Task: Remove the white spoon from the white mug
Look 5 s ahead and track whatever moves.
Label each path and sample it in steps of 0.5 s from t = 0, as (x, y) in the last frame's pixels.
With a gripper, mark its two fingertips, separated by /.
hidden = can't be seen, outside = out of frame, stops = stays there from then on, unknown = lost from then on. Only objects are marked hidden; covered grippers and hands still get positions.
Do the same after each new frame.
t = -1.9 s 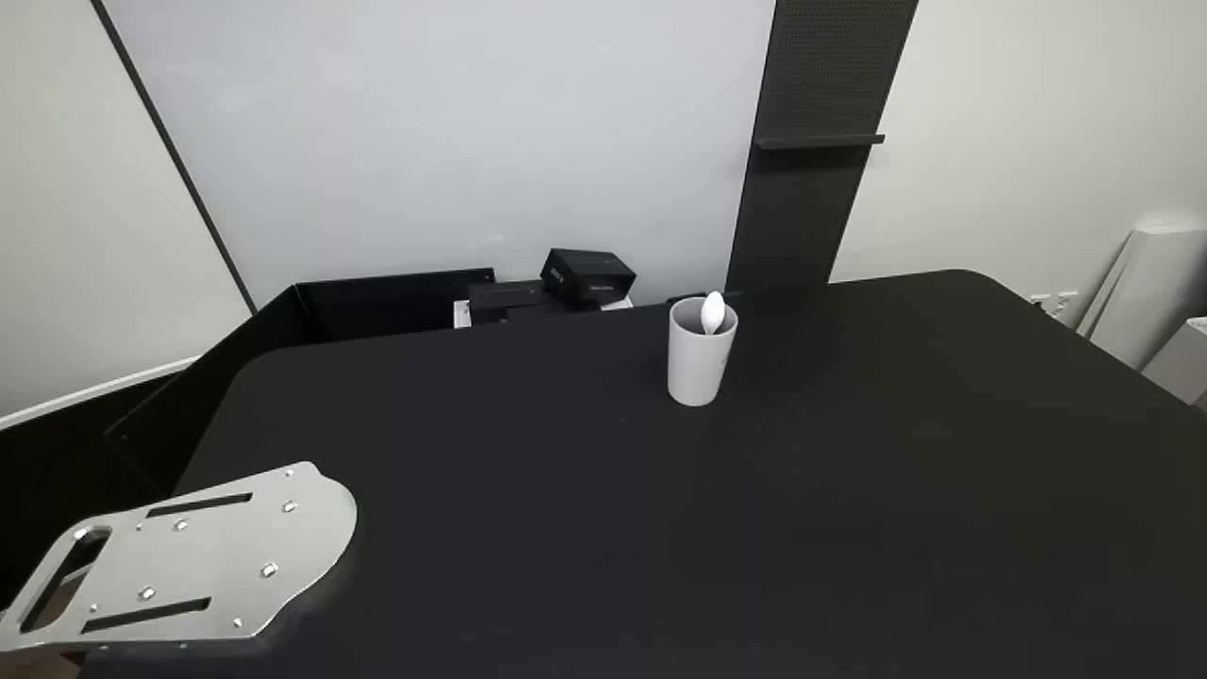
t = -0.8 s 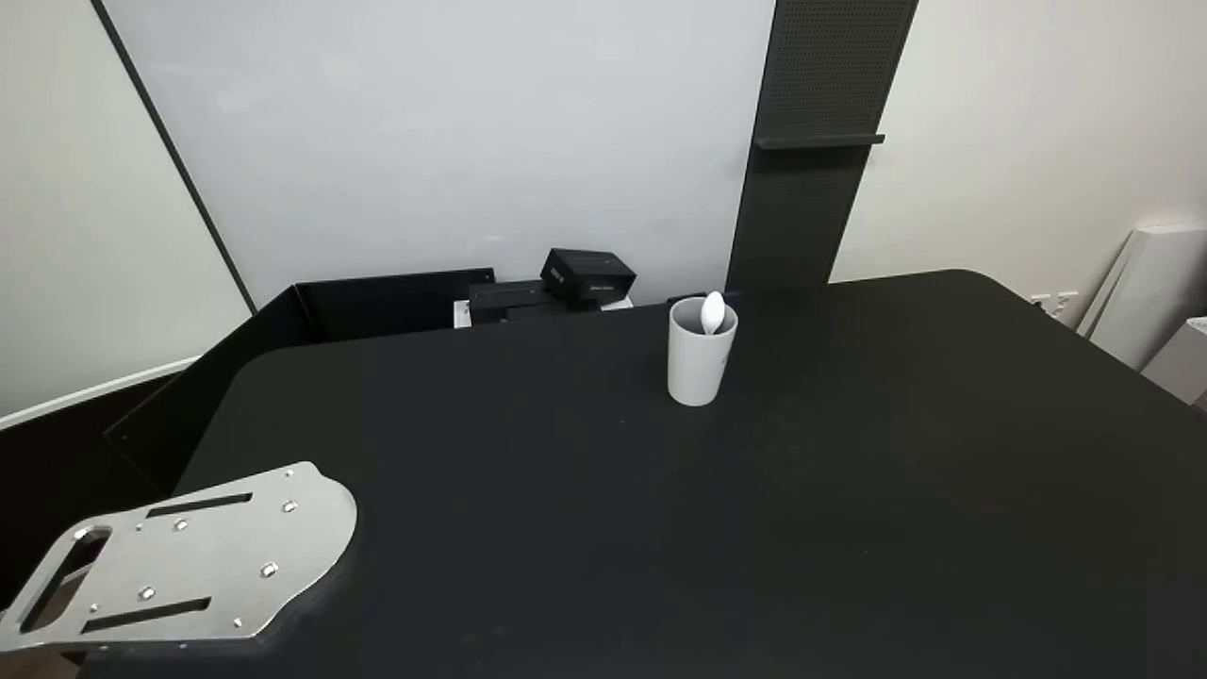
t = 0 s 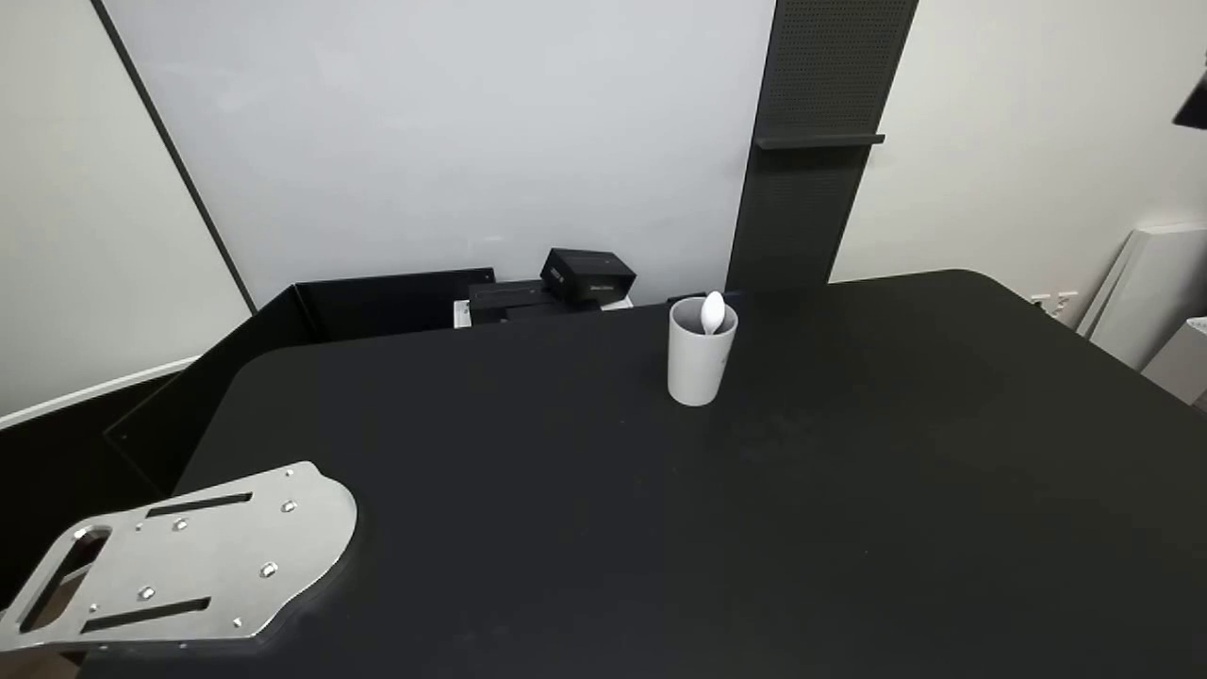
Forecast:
gripper: outside/(1185, 122) (1034, 102)/(1010, 112) (924, 132)/(903, 139) (918, 138)/(898, 146) (918, 138)/(898, 146) (917, 141)/(897, 148) (884, 142)/(861, 150) (819, 175)/(793, 182) (760, 208)/(732, 217) (750, 233)/(721, 240) (746, 245)/(717, 249)

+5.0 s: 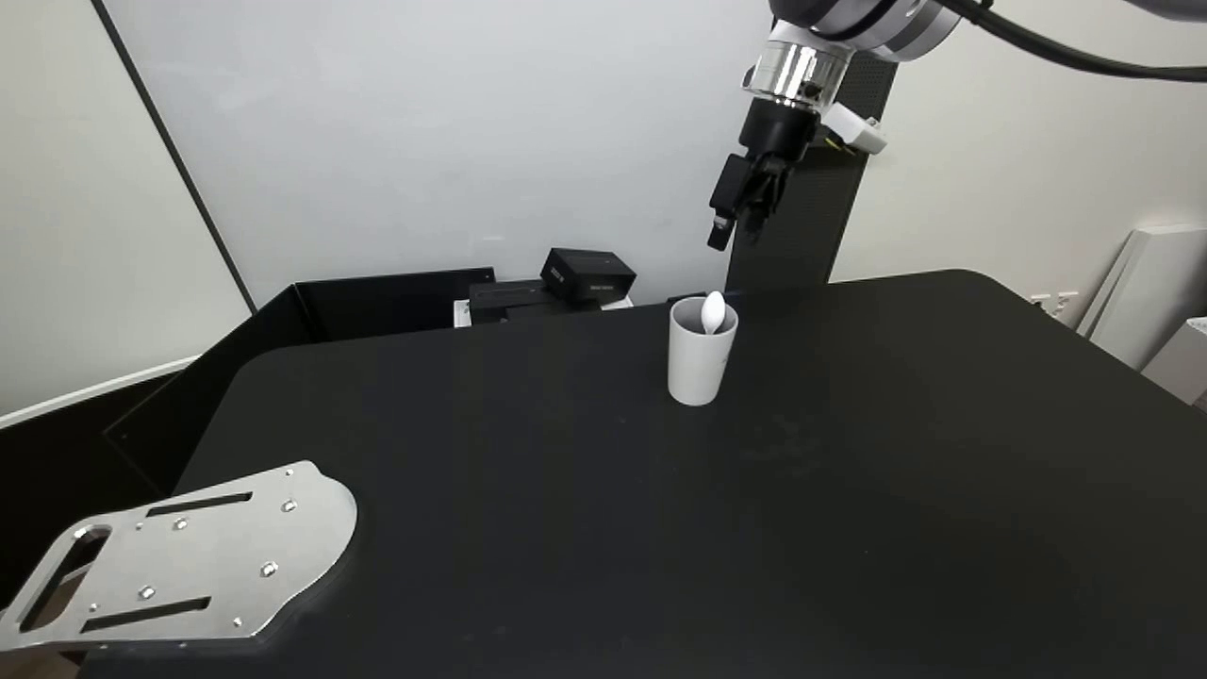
gripper: (746, 245)/(717, 249) (746, 264)/(718, 268) (744, 276)/(717, 279) (737, 286)/(716, 289) (729, 291)/(721, 292) (736, 293)/(716, 295) (732, 305)/(720, 306) (725, 296)/(725, 296) (728, 289)/(721, 290) stops

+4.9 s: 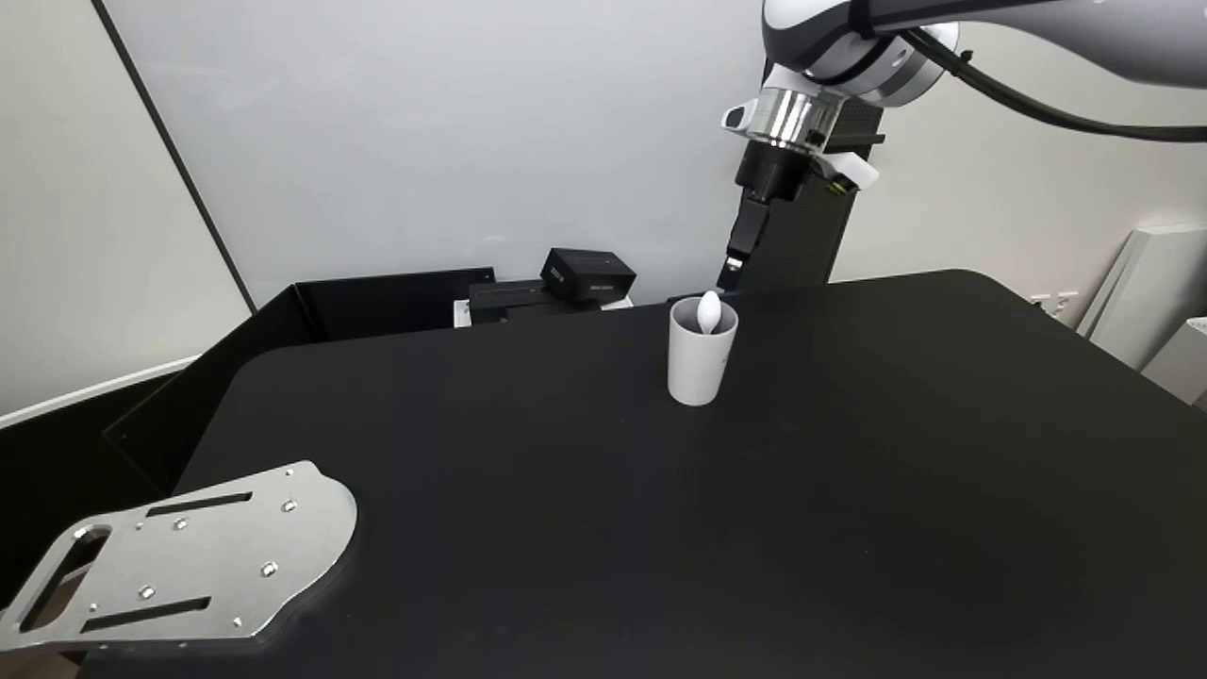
white plastic spoon: (705, 339) (705, 341) (704, 342) (703, 346) (703, 353) (703, 349) (703, 313) (719, 238) (758, 190) (832, 186) (872, 228)
gripper: (731, 279)/(726, 290) (722, 288)/(721, 300) (721, 300)/(722, 312) (720, 309)/(721, 318) (724, 316)/(724, 317) (725, 314)/(725, 314) (719, 278)/(719, 279) (726, 204)/(726, 204) (752, 131)/(752, 131) (843, 150)/(843, 150) (906, 193)/(906, 194)

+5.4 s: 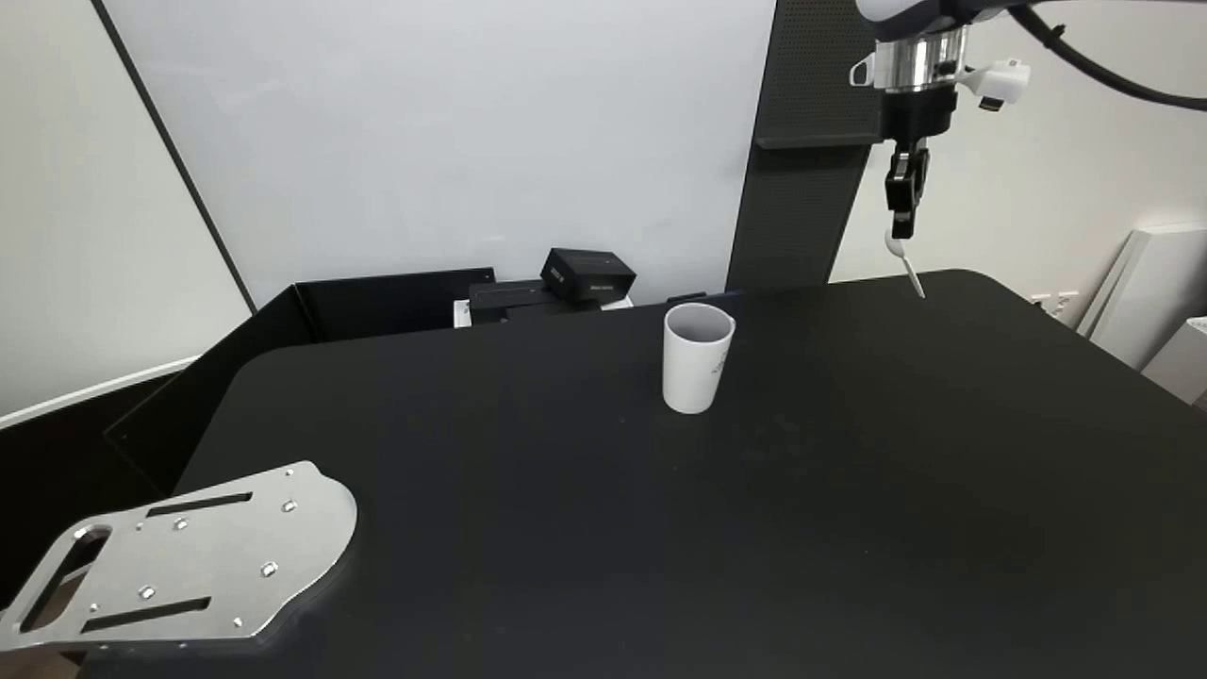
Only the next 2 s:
white plastic spoon: (903, 262) (923, 301) (914, 335) (900, 372) (900, 372)
gripper: (902, 238)/(901, 239) (921, 279)/(921, 280) (932, 288)/(929, 293) (896, 258)/(884, 272) (867, 200)/(831, 213)

